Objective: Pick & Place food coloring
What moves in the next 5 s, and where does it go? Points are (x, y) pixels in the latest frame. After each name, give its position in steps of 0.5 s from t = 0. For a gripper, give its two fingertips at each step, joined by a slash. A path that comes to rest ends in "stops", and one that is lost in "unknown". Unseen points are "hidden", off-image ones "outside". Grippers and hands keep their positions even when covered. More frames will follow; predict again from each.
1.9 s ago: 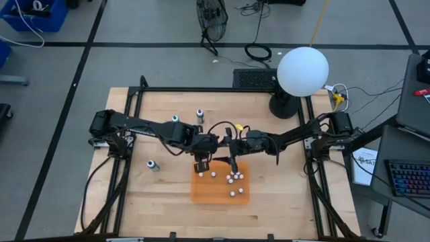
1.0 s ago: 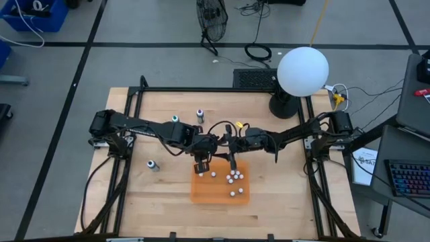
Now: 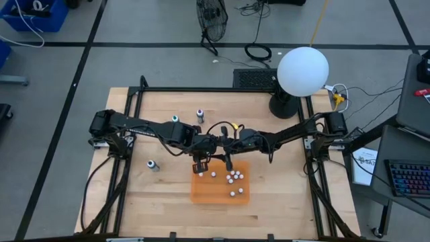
robot's left gripper: (206, 152)/(206, 154) (206, 152)/(206, 154) (208, 150)/(209, 153) (219, 146)/(220, 153) (218, 142)/(219, 150) (200, 137)/(201, 144) stops
robot's right gripper: (206, 155)/(206, 147) (206, 153)/(205, 147) (208, 154)/(208, 152) (231, 156)/(231, 154) (236, 161)/(235, 159) (224, 181)/(223, 179) (220, 183)/(219, 182) (220, 187)/(219, 185) (221, 189)/(220, 186) (221, 190)/(219, 185) (227, 176)/(224, 170)

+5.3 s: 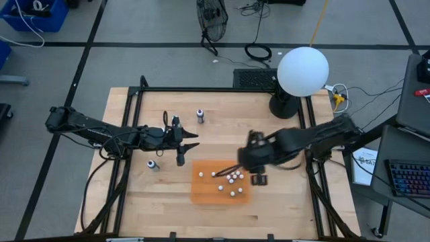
robot's left gripper: (200, 136)/(201, 143) (200, 136)/(201, 143) (199, 136)/(201, 143) (200, 136)/(201, 143) (200, 136)/(201, 143) (199, 136)/(200, 143) (188, 119)/(192, 125) (196, 105)/(204, 112) (198, 113)/(204, 121) stops
robot's right gripper: (247, 166)/(246, 158) (279, 150)/(279, 142) (272, 142)/(273, 135) (271, 138)/(272, 130) (273, 135)/(274, 128) (270, 140)/(270, 133) stops

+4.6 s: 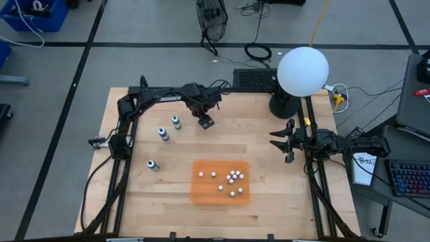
small dark dropper bottle: (214, 175) (214, 175) (214, 175) (214, 175) (214, 175) hidden (214, 175) (216, 175) (219, 177) (223, 178) (224, 178)
robot's left gripper: (197, 114)/(202, 122) (198, 116)/(202, 121) (202, 114)/(205, 118) (198, 131)/(199, 137) (208, 165)/(208, 172) (207, 162)/(208, 168) (205, 163)/(205, 170) (209, 165)/(209, 171) (209, 165)/(210, 171) (210, 167)/(210, 173) (209, 163)/(211, 176)

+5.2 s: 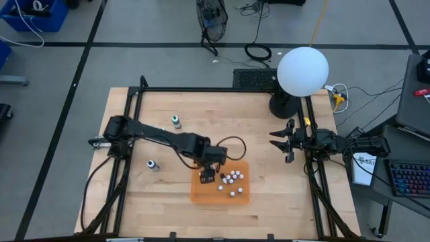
robot's left gripper: (210, 158)/(212, 172) (165, 146)/(176, 156) (147, 159)/(160, 165) (149, 163)/(160, 168) (148, 165)/(159, 169) (157, 165)/(162, 168) (183, 148)/(187, 152) (194, 158)/(197, 163) (194, 160)/(197, 165) (196, 159)/(200, 165) (196, 164)/(199, 168)

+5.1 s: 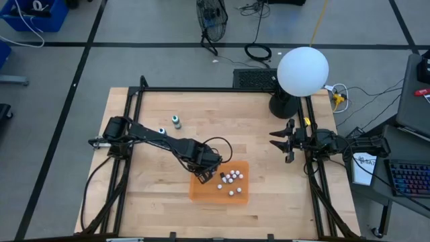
robot's left gripper: (195, 164)/(199, 169) (193, 161)/(201, 171) (198, 158)/(206, 170) (182, 126)/(190, 136) (172, 108)/(181, 115) (171, 116)/(179, 122) (173, 123)/(181, 129) (174, 122)/(181, 128) (176, 121)/(179, 125) (187, 123)/(190, 127) (207, 173)/(208, 181)

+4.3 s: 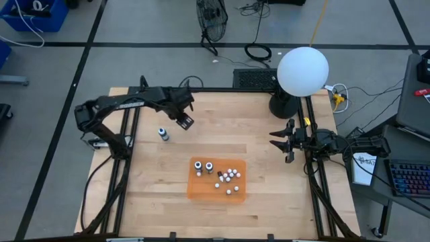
robot's left gripper: (179, 117)/(183, 121) (199, 155)/(200, 162) (210, 180)/(211, 187) (209, 184)/(209, 191) (210, 181)/(211, 191) (207, 173)/(209, 188) (169, 133)/(178, 145) (154, 127)/(164, 135) (160, 130)/(169, 136) (160, 131)/(168, 137) (162, 133)/(167, 137)

